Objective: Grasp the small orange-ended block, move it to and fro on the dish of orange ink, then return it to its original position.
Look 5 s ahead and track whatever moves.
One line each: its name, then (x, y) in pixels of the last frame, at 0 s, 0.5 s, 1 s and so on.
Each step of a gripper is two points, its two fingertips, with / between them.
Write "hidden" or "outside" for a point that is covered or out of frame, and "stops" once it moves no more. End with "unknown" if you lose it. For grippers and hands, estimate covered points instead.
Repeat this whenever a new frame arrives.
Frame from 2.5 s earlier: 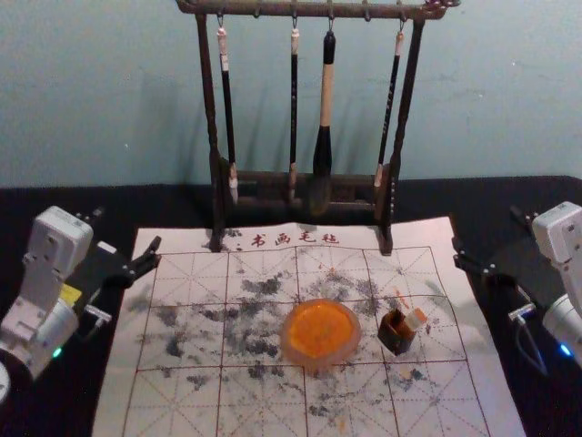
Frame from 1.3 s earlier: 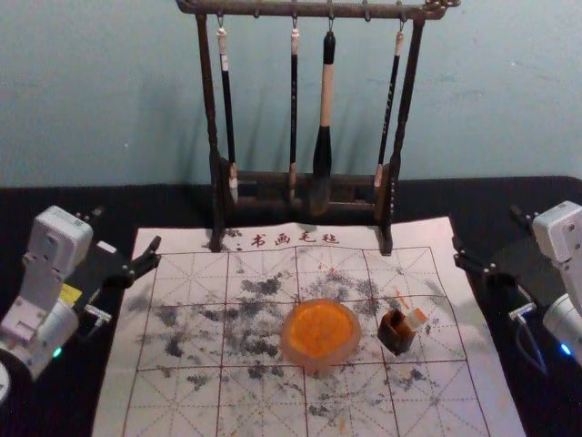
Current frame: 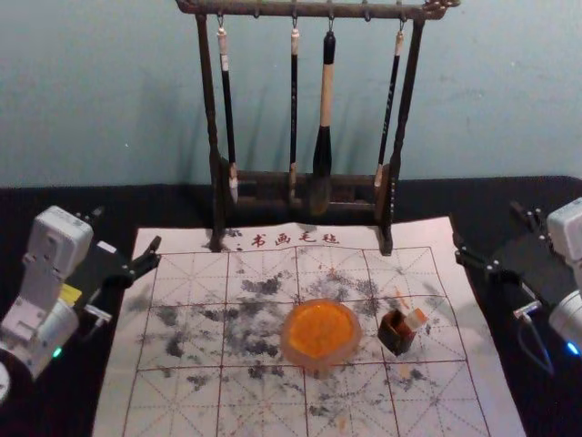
robot's right gripper: (458, 233)/(511, 204) (449, 252)/(500, 220) (425, 313)/(469, 273) (408, 335)/(448, 295) (400, 333)/(439, 296) (396, 334)/(434, 297) (396, 334)/(434, 298) (397, 332)/(431, 300) (406, 323)/(423, 307) (416, 318)/(419, 315) (416, 318)/(419, 315)

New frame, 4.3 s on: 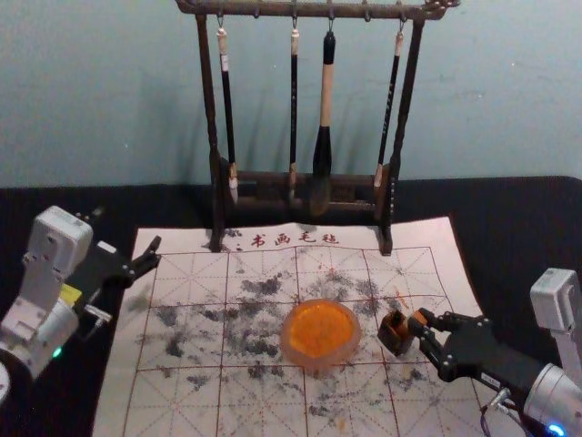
small orange-ended block: (406, 327) (406, 327) (407, 324) (410, 311) (407, 286) (380, 282) (349, 299) (325, 313) (324, 312) (324, 310) (328, 313)
robot's right gripper: (414, 319)/(420, 313) (416, 318)/(419, 315) (416, 315)/(420, 311) (419, 303)/(423, 299) (420, 275)/(424, 271) (385, 268)/(388, 264) (341, 289)/(344, 285) (326, 304)/(328, 299) (317, 310)/(320, 305) (320, 300)/(322, 295) (332, 295)/(335, 291)

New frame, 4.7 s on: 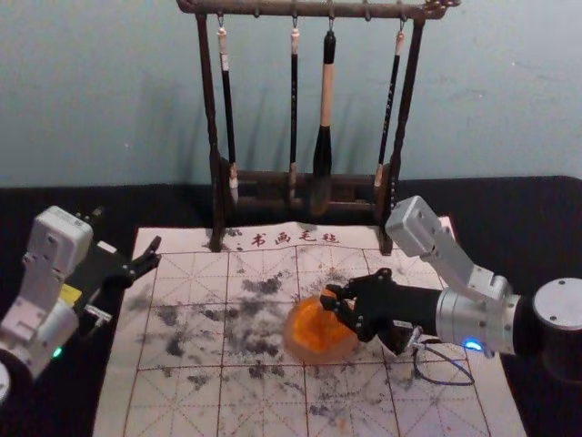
small orange-ended block: (324, 310) (331, 316) (337, 321) (327, 331) (319, 327) (319, 325) (325, 324) (331, 323) (322, 322) (315, 318) (321, 315)
round dish of orange ink: (323, 330) (322, 331) (321, 332) (315, 340) stops
robot's right gripper: (325, 295)/(328, 290) (338, 297)/(340, 292) (340, 310)/(342, 305) (327, 319)/(330, 314) (317, 316)/(319, 311) (315, 304)/(317, 299) (329, 297)/(331, 292) (333, 307)/(335, 303) (320, 312)/(322, 307) (312, 304)/(315, 299) (319, 298)/(321, 293)

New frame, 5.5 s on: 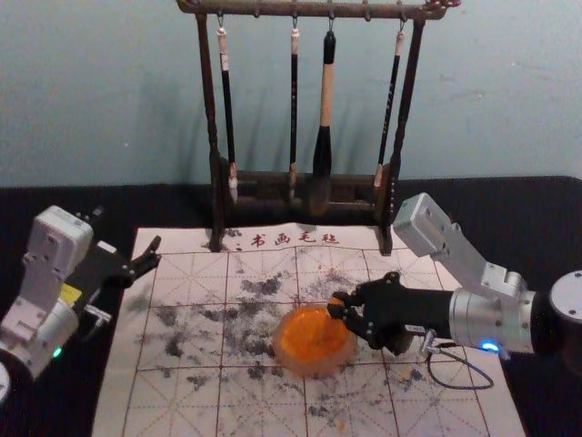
small orange-ended block: (333, 317) (323, 331) (308, 326) (319, 325) (329, 323) (321, 329) (310, 329) (318, 318) (324, 317) (355, 297) (396, 290)
robot's right gripper: (332, 304)/(334, 299) (322, 320)/(324, 315) (307, 313)/(309, 308) (316, 298)/(319, 294) (331, 308)/(334, 303) (317, 322)/(319, 317) (307, 319)/(309, 314) (317, 305)/(320, 300) (324, 307)/(327, 302) (353, 280)/(356, 275) (398, 276)/(401, 272)

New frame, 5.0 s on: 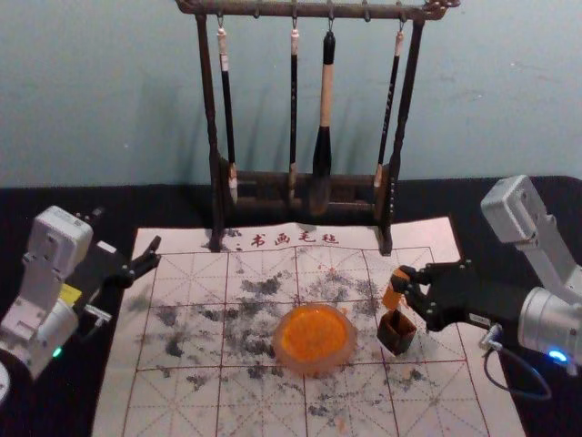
small orange-ended block: (396, 290) (407, 301) (406, 313) (404, 318) (403, 322) (402, 327) (404, 323) stops
robot's right gripper: (398, 276)/(401, 272) (410, 289)/(414, 285) (408, 300)/(411, 296) (405, 309)/(408, 305) (404, 315)/(407, 311) (404, 315)/(407, 311) (396, 320)/(410, 304) (388, 330)/(418, 295) (387, 315)/(424, 275) (431, 243)/(482, 210) (447, 284)/(499, 253)

